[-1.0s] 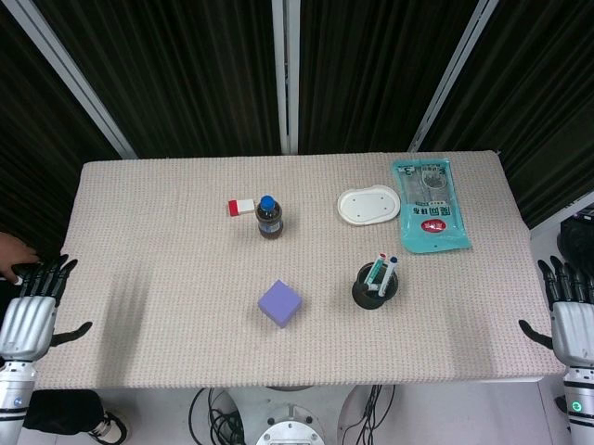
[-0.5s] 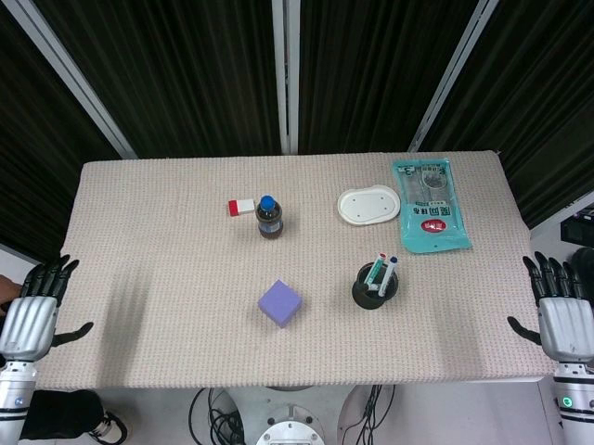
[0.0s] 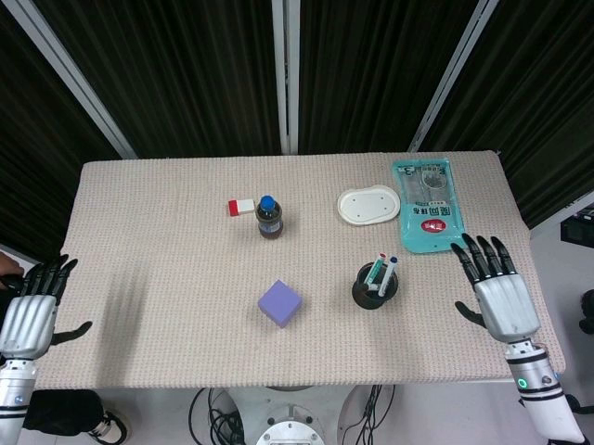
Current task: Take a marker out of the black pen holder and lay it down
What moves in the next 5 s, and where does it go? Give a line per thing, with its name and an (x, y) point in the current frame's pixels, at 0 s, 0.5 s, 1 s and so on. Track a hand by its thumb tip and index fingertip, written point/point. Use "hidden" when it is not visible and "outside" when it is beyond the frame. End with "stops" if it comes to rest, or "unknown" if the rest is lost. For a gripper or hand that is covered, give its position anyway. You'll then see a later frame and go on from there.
white marker with black cap: (373, 287) (373, 287) hidden hidden hidden hidden hidden (390, 262) (418, 253) (425, 261) (420, 273)
left robot hand: (90, 323)/(76, 260) (86, 324)/(72, 261) (83, 324)/(68, 261) (82, 324)/(65, 262) (80, 325)/(63, 262) (80, 326)/(62, 263) (84, 326)/(69, 263) stops
right robot hand: (457, 303)/(452, 244) (392, 294)/(377, 252) (358, 274)/(354, 244) (355, 271)/(348, 241) (355, 272)/(346, 241) (359, 271)/(350, 238) (370, 270)/(362, 234) (391, 256)/(386, 215) (432, 243)/(432, 203) (440, 251)/(441, 215) (435, 286)/(428, 245)
human hand: (5, 286)/(23, 271) (10, 279)/(27, 259) (5, 301)/(21, 277) (4, 302)/(20, 278) (9, 264)/(26, 245) (9, 273)/(32, 251) (4, 307)/(20, 282) (6, 286)/(27, 266) (12, 263)/(34, 244) (8, 295)/(29, 276) (7, 297)/(25, 278)

